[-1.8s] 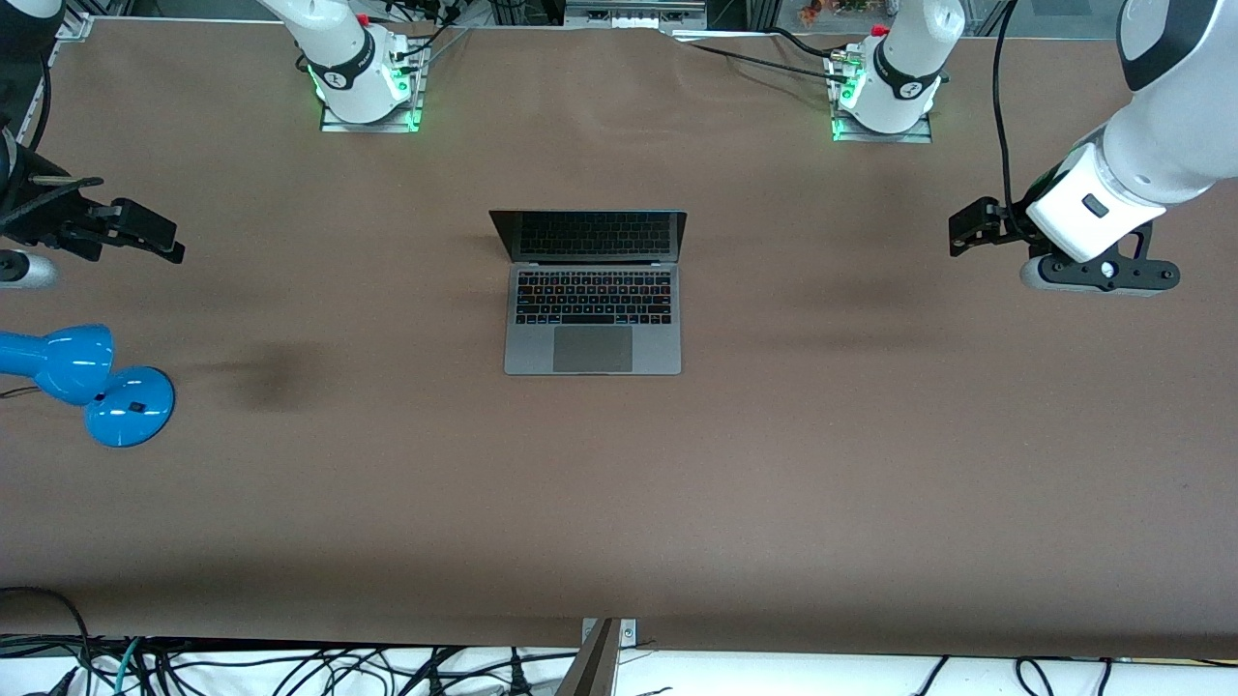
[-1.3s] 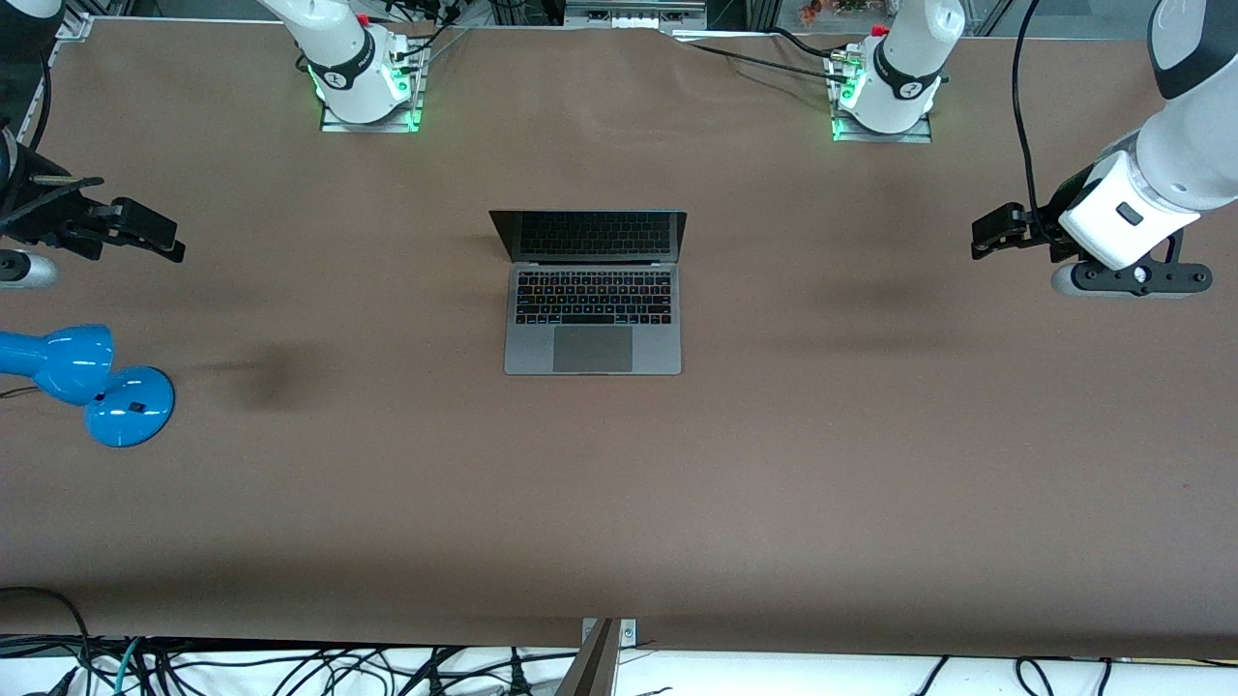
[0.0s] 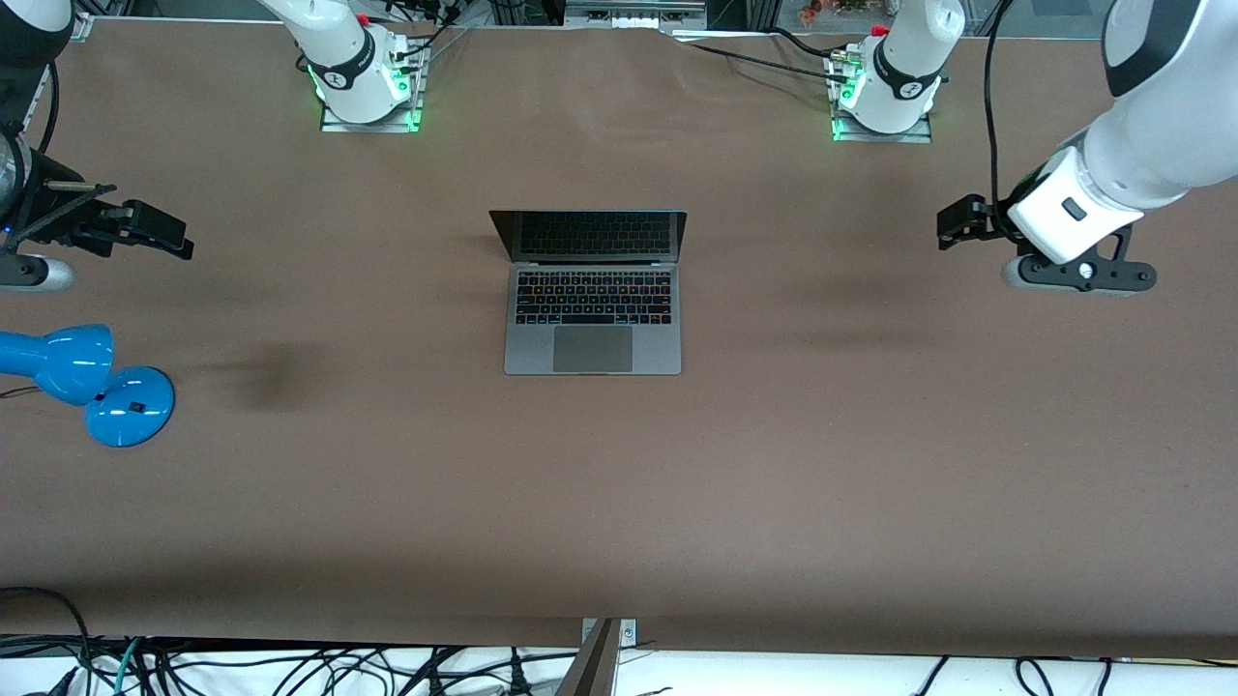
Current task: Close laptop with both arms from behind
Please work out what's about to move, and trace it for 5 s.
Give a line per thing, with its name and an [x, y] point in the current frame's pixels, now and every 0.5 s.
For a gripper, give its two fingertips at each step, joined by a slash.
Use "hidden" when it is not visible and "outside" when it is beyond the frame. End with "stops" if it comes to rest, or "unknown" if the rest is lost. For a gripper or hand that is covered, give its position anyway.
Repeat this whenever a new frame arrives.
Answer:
robot's left gripper: [941, 242]/[1014, 248] [882, 228]/[954, 232] [849, 220]/[921, 223] [806, 202]/[876, 204] [773, 186]/[827, 185] [748, 172]/[751, 172] [713, 158]/[713, 158] [685, 161]/[686, 161] [673, 168]/[673, 168] [665, 182]/[665, 182] [661, 192]/[662, 192]
robot's right gripper: [113, 250]/[188, 253] [123, 249]/[195, 251] [223, 243]/[279, 241] [316, 248]/[369, 236] [385, 249]/[437, 240] [449, 234]/[499, 232] [512, 219]/[524, 219] [525, 203]/[530, 203] [512, 188]/[517, 188] [510, 189]/[515, 189] [515, 207]/[520, 207]

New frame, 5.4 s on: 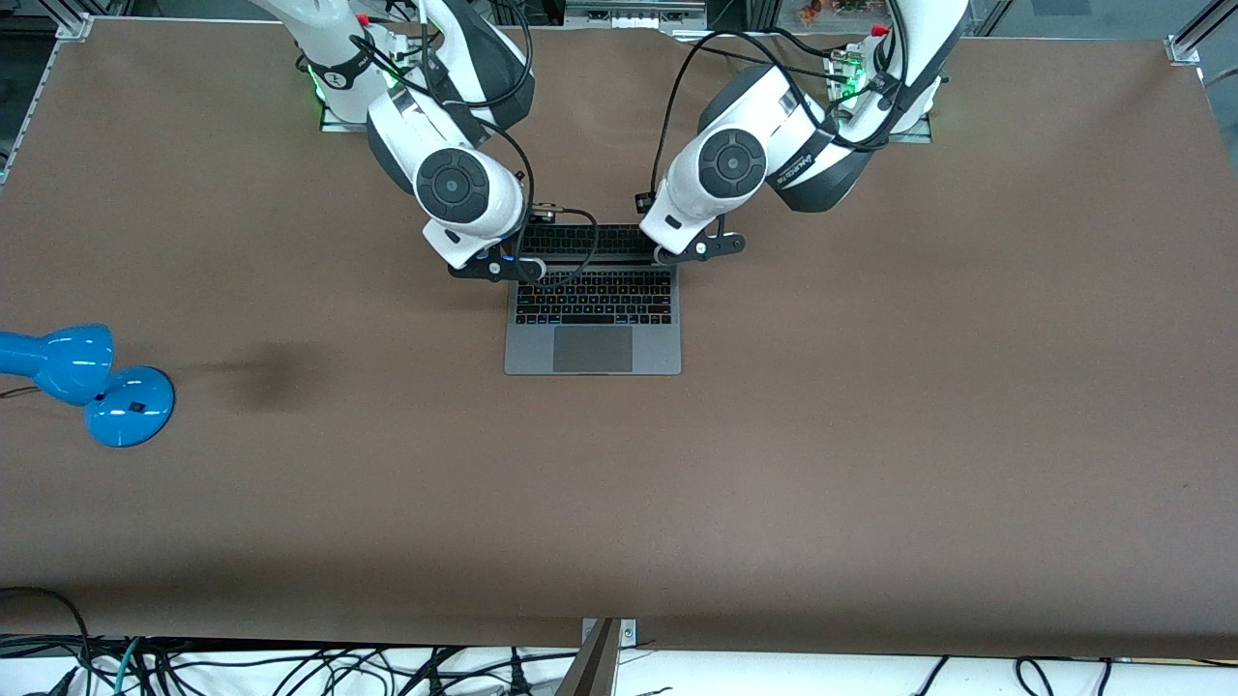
robot's left gripper: [665, 206]/[665, 206] [661, 217]/[662, 217] [663, 219]/[663, 219] [661, 226]/[662, 226] [662, 240]/[663, 240] [663, 251]/[664, 251] [662, 269]/[663, 269] [666, 278]/[667, 278] [664, 290]/[664, 290] [668, 299]/[669, 299] [669, 304]/[669, 304]
robot's right gripper: [517, 218]/[522, 218] [515, 232]/[519, 232] [514, 243]/[519, 243] [513, 251]/[518, 251] [513, 262]/[518, 262] [512, 270]/[516, 269] [513, 283]/[518, 283] [511, 297]/[516, 297] [508, 311]/[512, 310] [508, 321]/[512, 321] [507, 327]/[511, 327]

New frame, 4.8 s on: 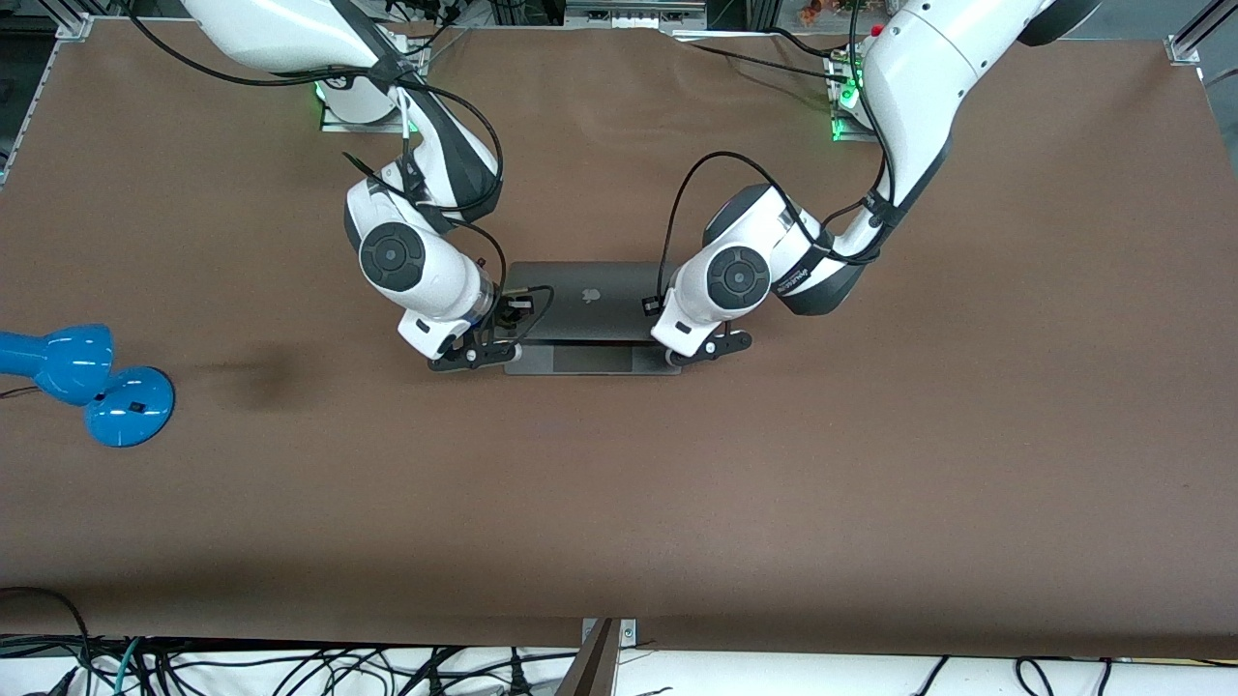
robot's left gripper: [669, 303]/[670, 303] [669, 306]/[670, 306] [667, 313]/[668, 313] [668, 319]/[668, 319] [667, 323]/[667, 323] [665, 324]/[665, 324] [663, 325]/[663, 325] [663, 325]/[663, 325] [662, 334]/[673, 330] [679, 301]/[728, 291] [732, 267]/[796, 260]
robot's right gripper: [507, 324]/[511, 323] [505, 331]/[510, 330] [507, 339]/[512, 339] [507, 349]/[512, 348] [508, 357]/[511, 357] [511, 363]/[512, 362] [513, 367]/[514, 367] [512, 371]/[513, 371] [475, 380]/[504, 372] [395, 363]/[455, 352] [277, 307]/[351, 304]

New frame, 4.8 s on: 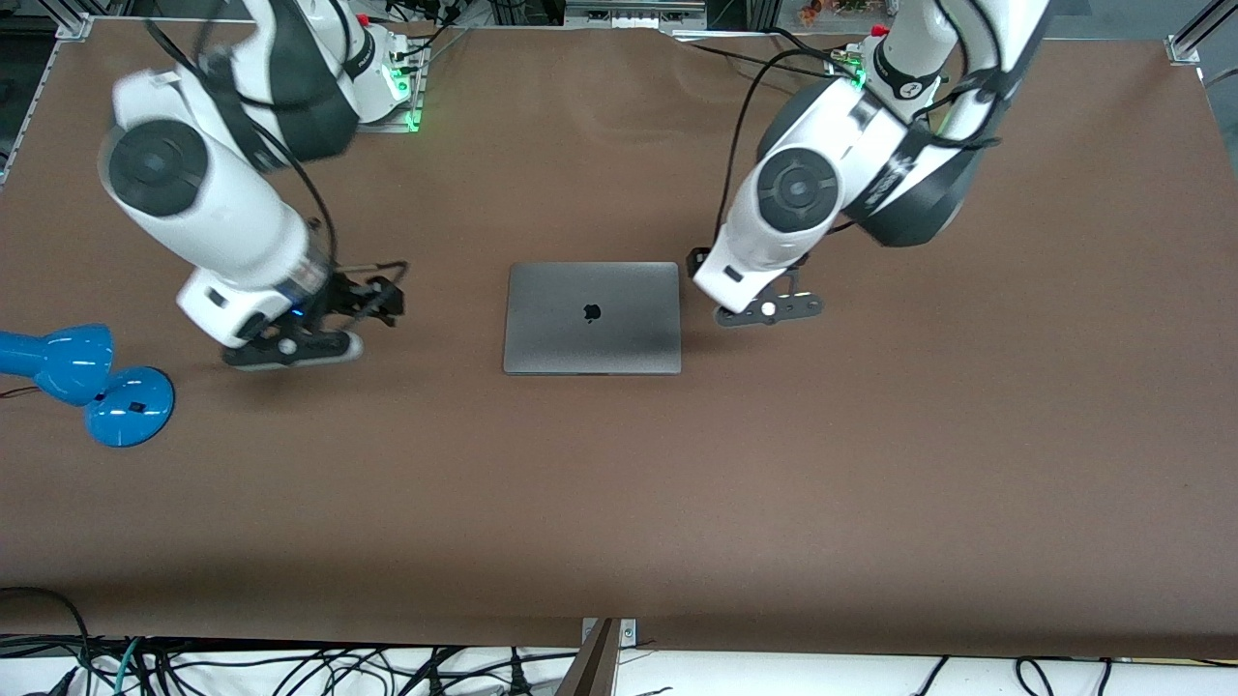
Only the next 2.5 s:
robot's left gripper: [708, 272]/[769, 264] [814, 261]/[883, 256] [927, 268]/[999, 259] [1004, 252]/[1081, 248] [1038, 238]/[1116, 240] [1034, 236]/[1111, 239]
robot's right gripper: [317, 327]/[387, 321] [194, 268]/[275, 272] [128, 226]/[206, 237] [90, 223]/[167, 230] [76, 222]/[153, 232] [86, 226]/[163, 237]

